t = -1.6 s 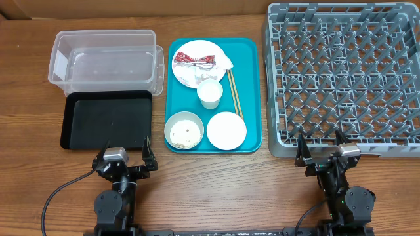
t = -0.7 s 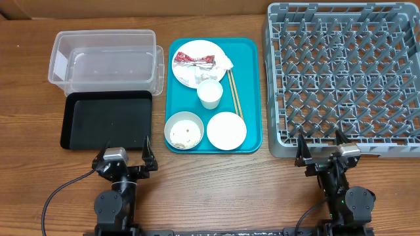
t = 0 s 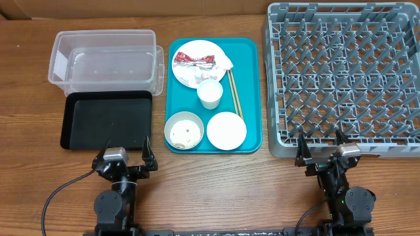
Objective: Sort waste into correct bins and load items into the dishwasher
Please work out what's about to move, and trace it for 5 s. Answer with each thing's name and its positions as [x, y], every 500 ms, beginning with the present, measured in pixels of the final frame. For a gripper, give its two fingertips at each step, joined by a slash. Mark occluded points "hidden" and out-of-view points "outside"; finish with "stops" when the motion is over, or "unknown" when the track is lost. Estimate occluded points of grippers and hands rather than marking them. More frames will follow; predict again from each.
white cup: [210, 94] [210, 94] [210, 94] [210, 94] [210, 94] [210, 94] [210, 94] [212, 92] [216, 90] [216, 79] [220, 65]
robot's left gripper: [111, 141]/[145, 138] [110, 140]/[145, 137] [97, 130]/[137, 128] [99, 82]/[141, 85] [141, 64]/[177, 73] [174, 62]/[203, 66] [183, 87]/[206, 85] [192, 94]/[205, 93] [199, 94]/[199, 94] [207, 79]/[207, 79] [218, 70]/[218, 70]
robot's right gripper: [301, 135]/[337, 130] [299, 136]/[334, 129] [295, 137]/[330, 127] [299, 137]/[336, 126] [297, 123]/[331, 116] [280, 114]/[308, 112] [278, 116]/[303, 114] [279, 116]/[302, 115] [279, 116]/[302, 115] [269, 90]/[288, 85] [239, 86]/[250, 78]

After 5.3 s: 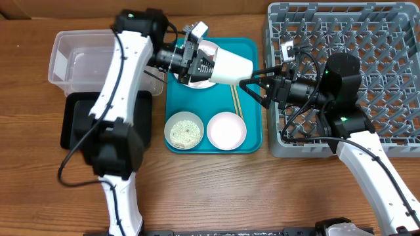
white cup: [232, 67] [233, 73] [235, 79] [237, 81] [239, 82] [240, 80] [280, 71] [295, 104] [301, 121] [299, 127] [294, 129]
robot's left gripper: [224, 72]/[224, 72] [224, 78]/[224, 78] [228, 88]/[228, 88] [230, 84]/[230, 84] [233, 86]/[233, 86] [234, 89]/[235, 87] [224, 88]/[230, 84] [204, 82]/[216, 81] [186, 84]/[204, 84] [183, 83]/[202, 83] [184, 80]/[201, 80]
robot's right gripper: [239, 86]/[248, 75] [239, 91]/[243, 75] [239, 88]/[243, 76] [238, 91]/[241, 78] [238, 92]/[241, 78] [239, 89]/[242, 78] [278, 74]/[284, 74] [292, 100]/[307, 109] [300, 117]/[322, 122] [295, 121]/[316, 126] [287, 119]/[316, 127]

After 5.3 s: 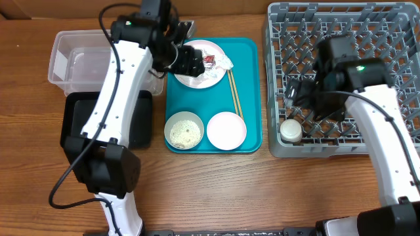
red wrapper: [194, 60] [194, 60] hidden hidden [192, 66] [177, 53] [124, 56] [101, 76] [96, 77] stops
large white napkin: [198, 69] [198, 69] [198, 69] [201, 68] [204, 65] [188, 58] [139, 57] [121, 75] [128, 70] stops
robot's left gripper: [182, 67]/[205, 69] [182, 40]/[211, 55] [187, 55]/[211, 70] [193, 68]/[209, 78] [201, 66]/[201, 66] [187, 49]/[187, 50] [125, 46]/[125, 46] [102, 73]/[112, 57] [115, 35]/[139, 18] [183, 33]/[213, 40] [186, 50]/[213, 61]
robot's right gripper: [287, 104]/[322, 112] [291, 99]/[327, 106] [291, 101]/[328, 108] [291, 101]/[328, 108] [291, 100]/[327, 107] [291, 97]/[327, 104] stops

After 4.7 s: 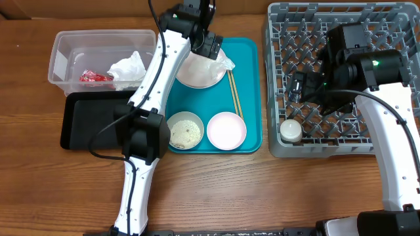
small crumpled white tissue: [220, 67] [220, 67] [208, 52] [197, 37] [186, 22] [137, 40] [136, 57] [136, 64] stops
robot's left gripper: [184, 40]/[213, 49] [188, 55]/[213, 66] [191, 63]/[214, 73] [202, 72]/[202, 72] [162, 31]/[162, 31] [115, 60]/[129, 54] [111, 64]/[140, 53] [175, 80]/[203, 77] [185, 104]/[201, 100] [192, 121]/[203, 117] [198, 122]/[200, 122]

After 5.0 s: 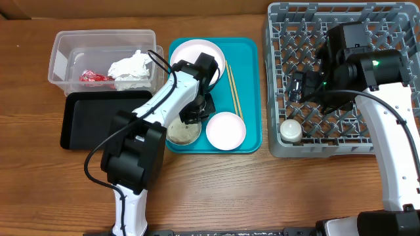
pale grey bowl: [182, 127] [170, 120] [157, 112] [145, 104] [129, 111] [118, 108] [115, 106] [114, 104] [117, 107] [171, 78] [182, 104]
rice leftovers: [183, 130] [169, 123] [154, 116] [140, 109] [121, 121] [115, 130] stops
robot's left gripper: [198, 122]/[200, 122] [203, 121]/[203, 121] [194, 102]/[194, 102] [157, 98]/[158, 98] [132, 104]/[132, 104] [115, 102]/[115, 102] [108, 98]/[108, 97] [105, 96]/[105, 96] [107, 97]/[107, 97] [176, 76]/[176, 76] [200, 105]/[200, 105]

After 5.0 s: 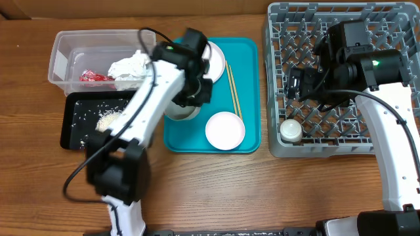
pale grey bowl: [182, 104] [183, 110] [184, 113] [184, 113] [184, 113] [189, 107] [194, 100] [240, 67] [286, 33] [313, 15] [304, 19]
robot's left gripper: [200, 105]/[200, 105] [197, 115]/[205, 115] [185, 107]/[205, 106] [104, 64]/[145, 54] [90, 67]/[129, 53] stops
robot's right gripper: [286, 92]/[322, 96] [286, 90]/[321, 94] [275, 70]/[308, 74] [218, 80]/[245, 81] [196, 106]/[216, 105] [205, 106]/[205, 106] [215, 99]/[215, 99] [331, 8]/[331, 8] outside [320, 14]/[320, 14] [312, 17]/[312, 17]

